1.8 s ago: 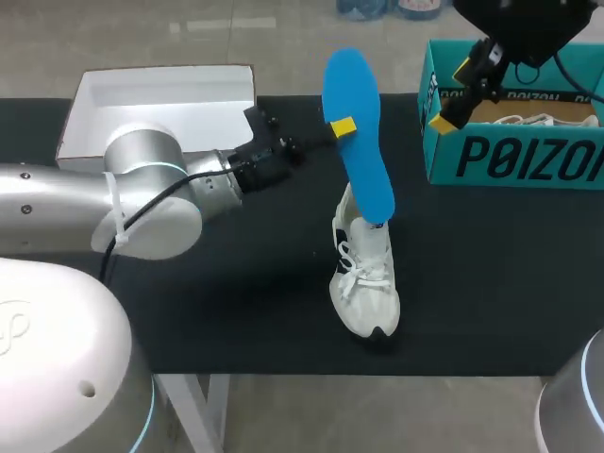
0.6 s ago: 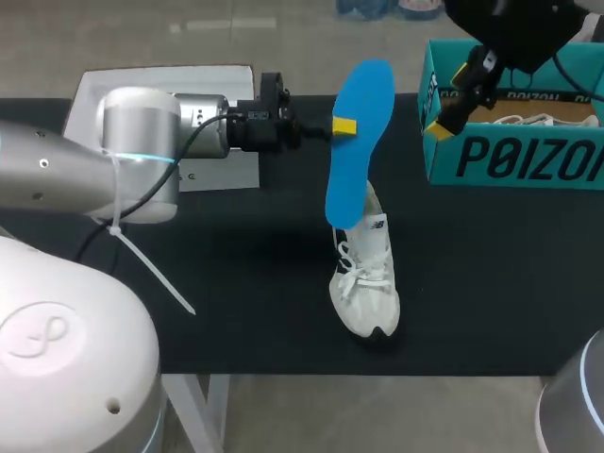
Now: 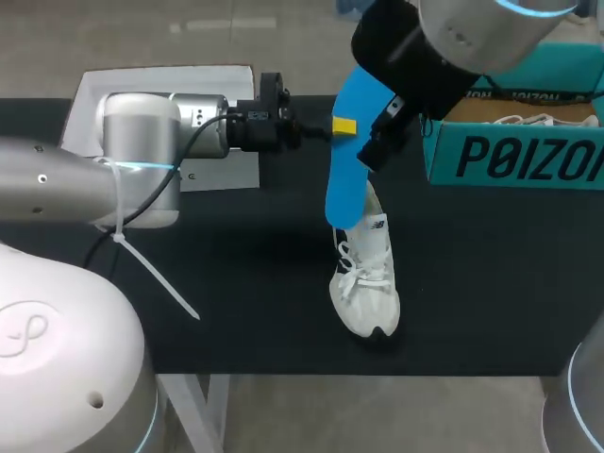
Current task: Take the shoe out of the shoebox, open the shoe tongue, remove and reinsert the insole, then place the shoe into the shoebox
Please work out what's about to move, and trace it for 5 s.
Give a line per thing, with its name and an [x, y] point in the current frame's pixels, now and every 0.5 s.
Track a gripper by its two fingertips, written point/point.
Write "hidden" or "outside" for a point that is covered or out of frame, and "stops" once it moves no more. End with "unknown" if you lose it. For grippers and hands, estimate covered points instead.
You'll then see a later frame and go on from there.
blue and black insole: [358, 141] [358, 141] [358, 141] [351, 169] [352, 163] [350, 142] [350, 143] [350, 141] [341, 151] [340, 146] [340, 143]
robot's left gripper: [355, 129]/[355, 128] [355, 129]/[355, 128] [355, 129]/[355, 128] [348, 163]/[348, 163] [349, 159]/[349, 161] [345, 143]/[345, 144] [345, 143]/[345, 144] [345, 145]/[345, 147] [340, 149]/[339, 152] [339, 141]/[338, 144] [339, 141]/[339, 144]

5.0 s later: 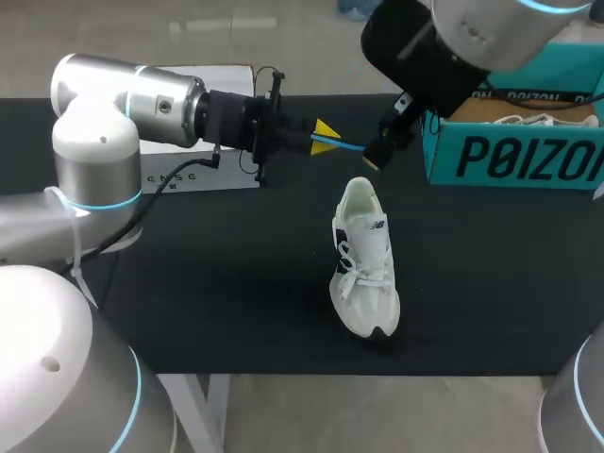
blue and black insole: [340, 143] [345, 145] [349, 153] [354, 154] [356, 146] stops
robot's left gripper: [339, 141]/[339, 144] [340, 137]/[339, 140] [340, 161]/[340, 164] [350, 157]/[350, 159] [352, 144]/[351, 146] stops
robot's right gripper: [371, 164]/[409, 118] [371, 164]/[409, 118] [371, 164]/[409, 118] [371, 164]/[409, 118] [371, 164]/[409, 118] [371, 164]/[409, 118] [377, 147]/[416, 119] [390, 146]/[422, 141] [384, 143]/[406, 148] [382, 138]/[401, 144] [366, 134]/[382, 142]

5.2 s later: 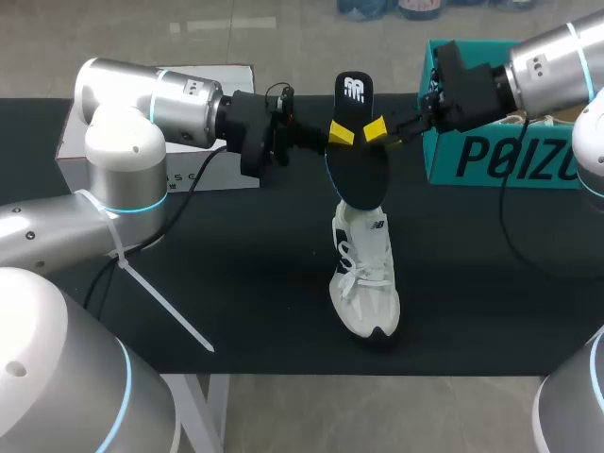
robot's left gripper: [352, 142]/[352, 144] [352, 142]/[352, 144] [352, 142]/[352, 144] [352, 142]/[352, 144] [352, 142]/[352, 144] [354, 137]/[347, 160] [304, 135]/[282, 185] [268, 154]/[246, 207] [225, 153]/[204, 210] [218, 151]/[200, 209] [217, 154]/[199, 213]
robot's right gripper: [366, 135]/[377, 141] [369, 139]/[370, 140] [364, 139]/[369, 143] [361, 138]/[365, 142] [362, 140]/[363, 141] [359, 142]/[360, 143] [360, 150]/[361, 151] [365, 153]/[365, 153] [362, 155]/[362, 155] stops

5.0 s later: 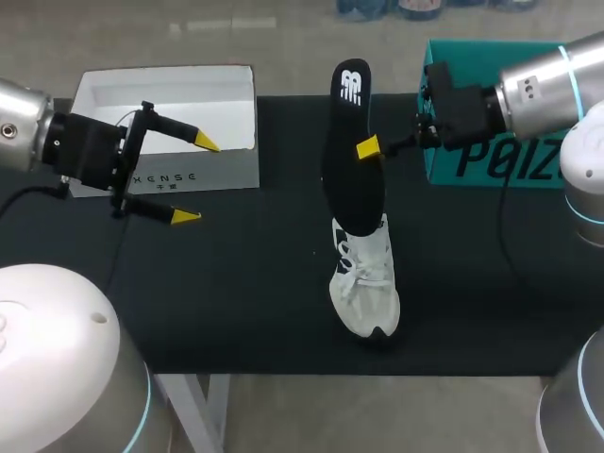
blue and black insole: [353, 151] [353, 151] [353, 151] [353, 151] [353, 151] [353, 151] [355, 145] [358, 145] [362, 144] [364, 148] [363, 160]
robot's left gripper: [217, 154]/[199, 213] [215, 151]/[194, 208] [187, 165]/[160, 219] [181, 168]/[154, 222] stops
robot's right gripper: [358, 153]/[359, 153] [358, 153]/[359, 153] [358, 153]/[359, 153] [358, 153]/[359, 153] [358, 153]/[359, 153] [358, 153]/[359, 153] [360, 146]/[360, 147] [357, 123]/[357, 124] [367, 138]/[367, 139] [370, 155]/[371, 155] [367, 161]/[367, 162]

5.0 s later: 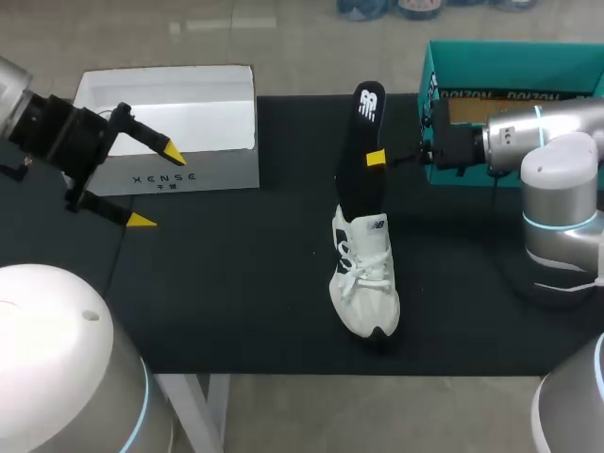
blue and black insole: [363, 160] [364, 182] [364, 203] [363, 212] [363, 212] [364, 223] [364, 238] [364, 238] [365, 242] [366, 253] [368, 259]
robot's right gripper: [367, 161]/[367, 162] [370, 181]/[371, 181] [370, 211]/[370, 211] [361, 206]/[366, 206] [360, 193]/[365, 192] [362, 207]/[363, 207] [361, 228]/[361, 228] [356, 206]/[363, 205] [363, 202]/[363, 202] [364, 227]/[365, 227] [361, 215]/[368, 214]

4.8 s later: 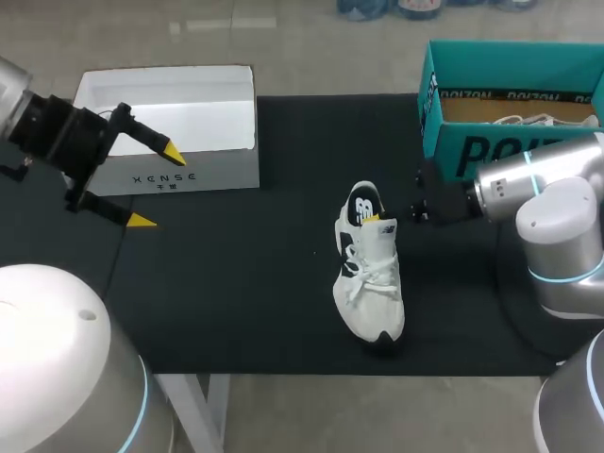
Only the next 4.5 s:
robot's right gripper: [364, 226]/[367, 226] [360, 207]/[367, 206] [363, 221]/[364, 221] [355, 211]/[364, 210] [365, 188]/[390, 186] [356, 204]/[390, 199] [358, 194]/[387, 192] [368, 209]/[369, 209] [358, 220]/[358, 220] [356, 220]/[356, 220]

